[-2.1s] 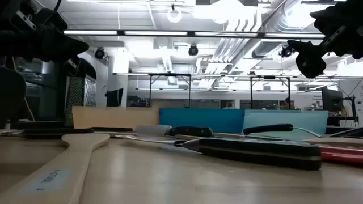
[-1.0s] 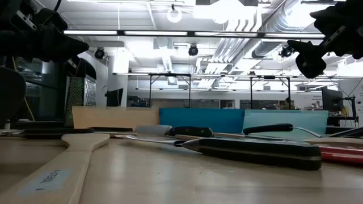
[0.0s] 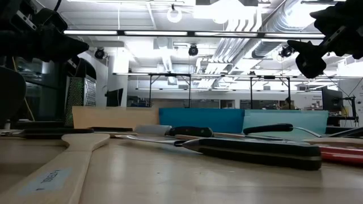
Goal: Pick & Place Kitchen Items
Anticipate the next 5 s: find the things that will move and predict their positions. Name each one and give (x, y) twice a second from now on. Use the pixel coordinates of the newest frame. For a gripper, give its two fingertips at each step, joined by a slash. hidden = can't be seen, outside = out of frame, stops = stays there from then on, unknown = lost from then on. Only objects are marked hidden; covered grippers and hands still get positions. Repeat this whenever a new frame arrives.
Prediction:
robot's right gripper: (310, 17)/(289, 42) (310, 17)/(289, 42) (310, 18)/(289, 43) (310, 17)/(289, 43) (307, 19)/(287, 44) (306, 20)/(287, 45) (291, 28)/(279, 50) (292, 22)/(280, 46) (271, 42)/(273, 56) (269, 50)/(277, 60) (259, 48)/(267, 62)

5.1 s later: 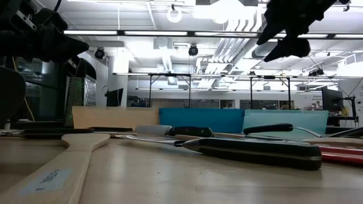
robot's left gripper: (86, 48)/(86, 48) (86, 48)/(86, 48) (93, 49)/(93, 49) (96, 63)/(96, 63) stops
robot's right gripper: (257, 45)/(263, 60) (257, 72)/(267, 83) (254, 87)/(265, 94) (251, 85)/(263, 94) (270, 96)/(285, 101) (291, 121)/(305, 120) (299, 132)/(309, 130) (304, 131)/(306, 131) (306, 121)/(306, 121) (299, 115)/(301, 115) (297, 125)/(309, 125)

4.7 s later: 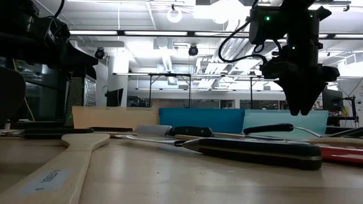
black-handled metal spatula: (307, 131) (307, 131) (308, 129) (309, 124) (314, 105) (308, 81) (298, 78) (291, 90) (284, 106) (282, 112) (282, 121)
robot's right gripper: (295, 116)/(304, 115) (292, 126)/(303, 126) (299, 134)/(307, 134) (301, 134)/(303, 134) (312, 107)/(314, 107) (303, 82)/(304, 81) (287, 83)/(287, 81) (279, 94)/(278, 93) (272, 112)/(272, 110) (269, 116)/(269, 114) (270, 116)/(270, 112)

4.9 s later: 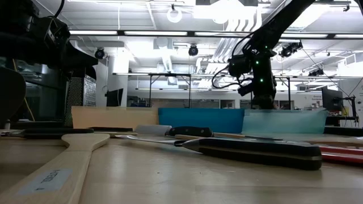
robot's right gripper: (268, 116)/(269, 113) (274, 106)/(278, 102) (276, 84)/(286, 86) (298, 71)/(311, 74) outside outside outside outside outside outside outside

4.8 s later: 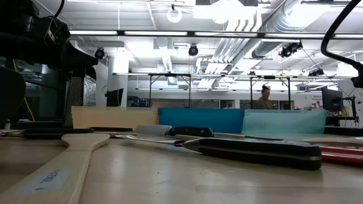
black-handled knife: hidden hidden (291, 102) (240, 90) (220, 77) (216, 73) (213, 89) hidden hidden hidden hidden
robot's right gripper: outside outside (299, 103)/(303, 104) (232, 91)/(234, 93) (214, 78)/(216, 79) (212, 66)/(214, 67) (207, 87)/(208, 87) (204, 108)/(204, 108) (204, 119)/(205, 119) (204, 127)/(205, 127) (203, 129)/(204, 129)

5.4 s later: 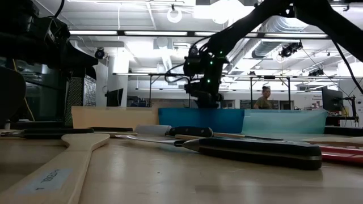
robot's right gripper: (202, 121)/(206, 121) (220, 94)/(229, 96) (238, 77)/(248, 78) (247, 80)/(256, 80) (251, 78)/(258, 78) (278, 83)/(285, 81) (329, 93)/(339, 90) (258, 103)/(274, 106) (235, 131)/(253, 131) (234, 146)/(253, 144) (247, 153)/(257, 151)

